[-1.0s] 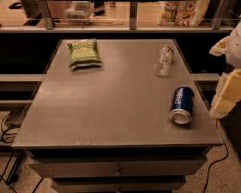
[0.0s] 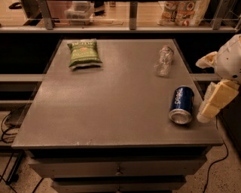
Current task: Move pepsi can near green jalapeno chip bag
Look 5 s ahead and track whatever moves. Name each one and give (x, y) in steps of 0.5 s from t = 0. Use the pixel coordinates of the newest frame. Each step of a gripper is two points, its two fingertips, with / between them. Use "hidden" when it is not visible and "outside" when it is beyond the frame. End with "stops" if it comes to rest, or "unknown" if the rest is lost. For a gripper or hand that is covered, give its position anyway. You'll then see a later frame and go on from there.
blue pepsi can: (182, 105) (182, 105) (181, 104) (179, 98) (176, 83) (172, 68) (167, 63) (155, 61) (127, 57) (114, 60) (109, 62)
robot gripper with yellow fingers: (201, 119)/(197, 64) (187, 122)/(187, 73) (179, 123)/(181, 82) (174, 119)/(177, 83) (171, 104)/(173, 67) (168, 90)/(169, 51) (163, 83)/(164, 45) (150, 80)/(152, 43) (123, 74)/(126, 40) (108, 75)/(114, 44) (103, 76)/(110, 47)

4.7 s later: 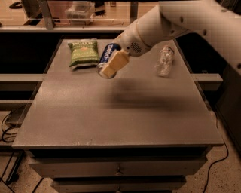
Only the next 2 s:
blue pepsi can: (110, 61) (109, 63) (104, 64) (98, 65) (98, 66)
robot gripper with yellow fingers: (104, 75)/(110, 46) (103, 76)/(109, 47) (97, 77)/(105, 50) (91, 77)/(100, 53) (91, 77)/(100, 54)

